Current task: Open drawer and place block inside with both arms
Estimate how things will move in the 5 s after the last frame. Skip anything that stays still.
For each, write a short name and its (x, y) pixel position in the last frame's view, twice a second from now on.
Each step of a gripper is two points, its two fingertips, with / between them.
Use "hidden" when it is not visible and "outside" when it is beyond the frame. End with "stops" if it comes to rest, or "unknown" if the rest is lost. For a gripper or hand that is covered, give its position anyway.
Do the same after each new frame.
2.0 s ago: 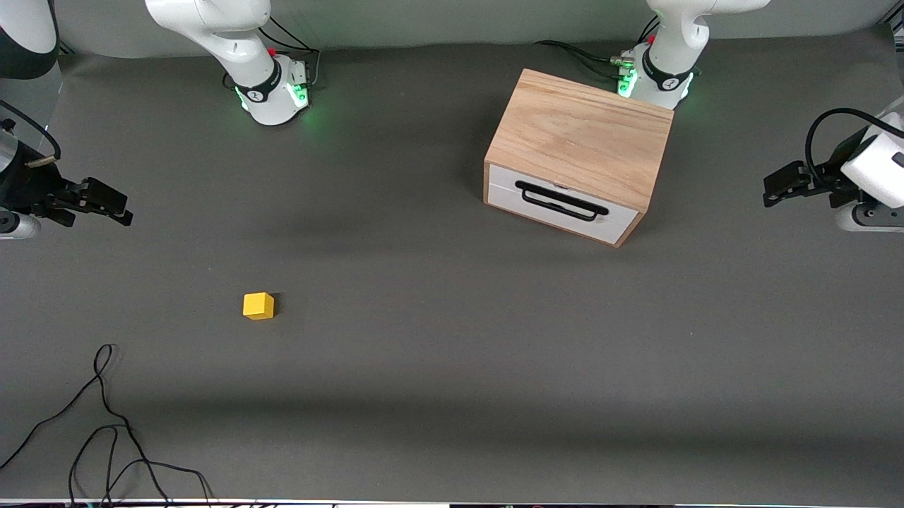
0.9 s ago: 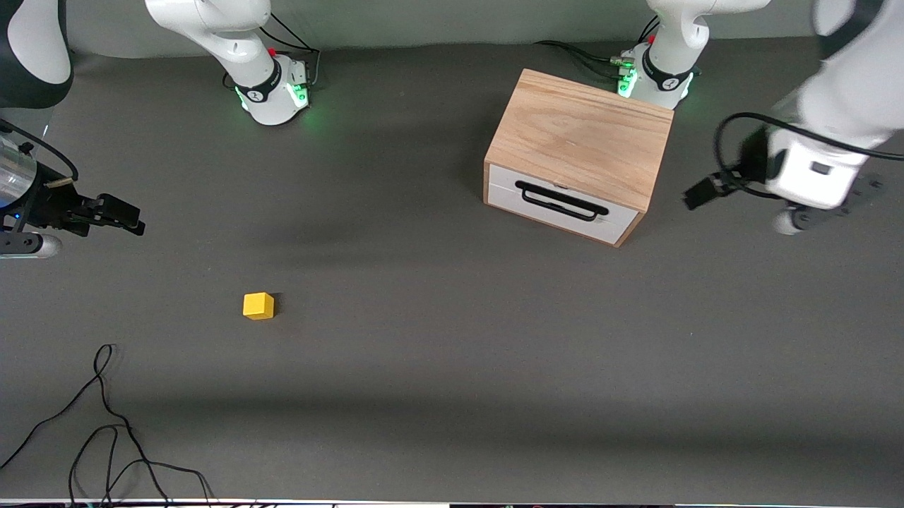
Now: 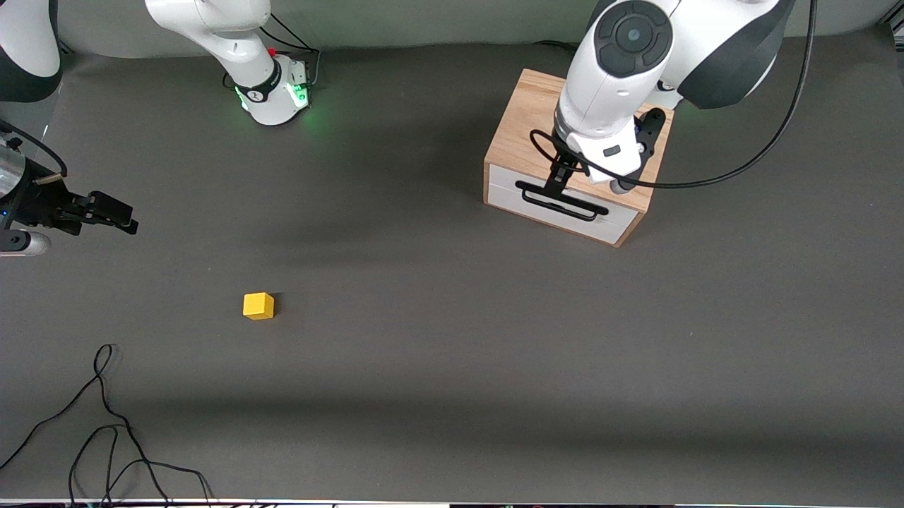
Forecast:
white-fronted wooden drawer with black handle: (575, 167) (575, 167) (575, 167) (575, 167) (575, 167) (575, 167) (574, 169) (571, 177) (565, 191) (558, 206) (550, 227)
robot's left gripper: (552, 188)/(572, 143) (559, 201)/(577, 157) (552, 238)/(568, 197) (551, 246)/(566, 207) (545, 241)/(559, 203) (543, 242)/(556, 205) (543, 249)/(557, 211) (540, 260)/(554, 222) (535, 273)/(550, 236) (524, 294)/(539, 257) (516, 317)/(531, 280)

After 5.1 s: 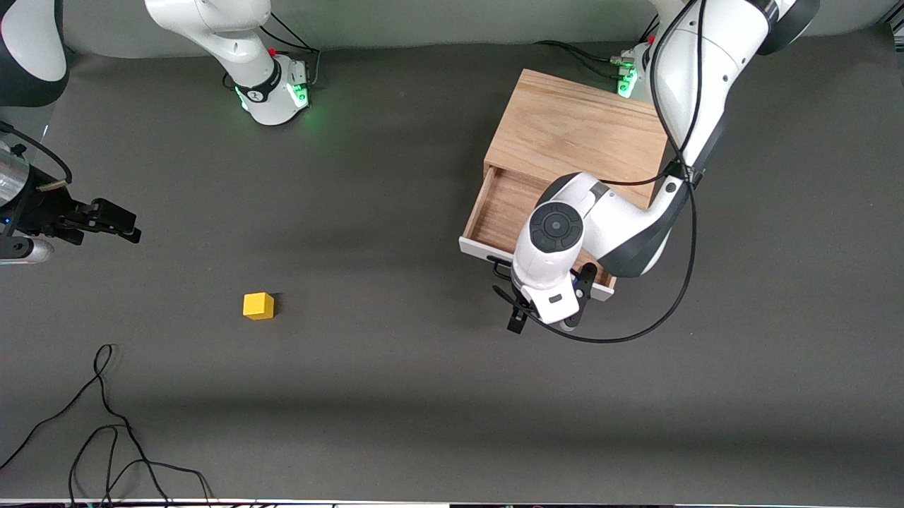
yellow block: (258, 306) (258, 306) (258, 306) (258, 306) (256, 306) (254, 306) (252, 306) (299, 283) (387, 242) (470, 212) (520, 212)
robot's left gripper: (516, 323)/(531, 285) (531, 334)/(546, 293) (655, 286)/(686, 243) (763, 241)/(812, 218) (761, 209)/(818, 202) (764, 212)/(822, 207) stops
robot's right gripper: (84, 239)/(136, 238) (89, 245)/(142, 243) (104, 261)/(155, 259) (184, 292)/(226, 289) (224, 307)/(261, 304) (240, 312)/(265, 310) (244, 316)/(265, 314) (250, 293)/(276, 294) (342, 240)/(371, 244) (466, 218)/(493, 222) (508, 214)/(531, 220)

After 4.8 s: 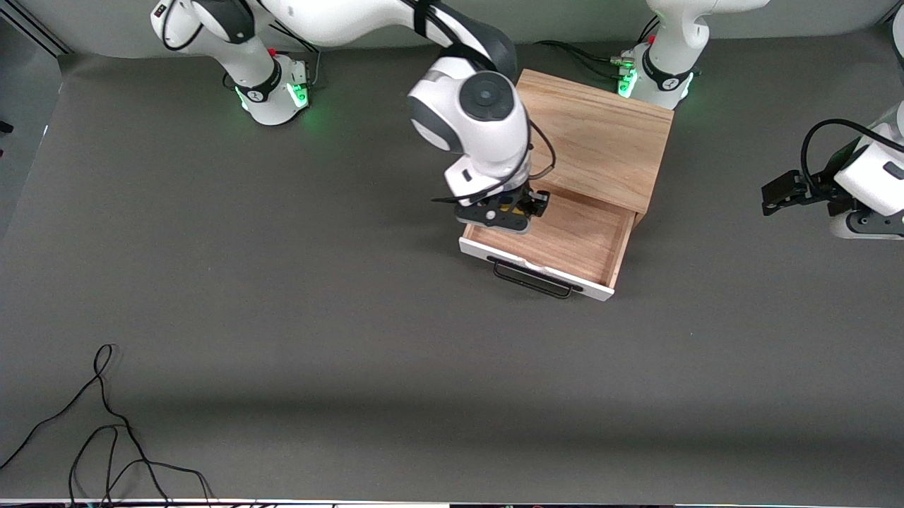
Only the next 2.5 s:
robot's right gripper: (502, 212)/(526, 218) (508, 221)/(530, 228) (504, 215)/(537, 227) (504, 215)/(543, 227) (426, 228)/(473, 244) (260, 258)/(309, 270)

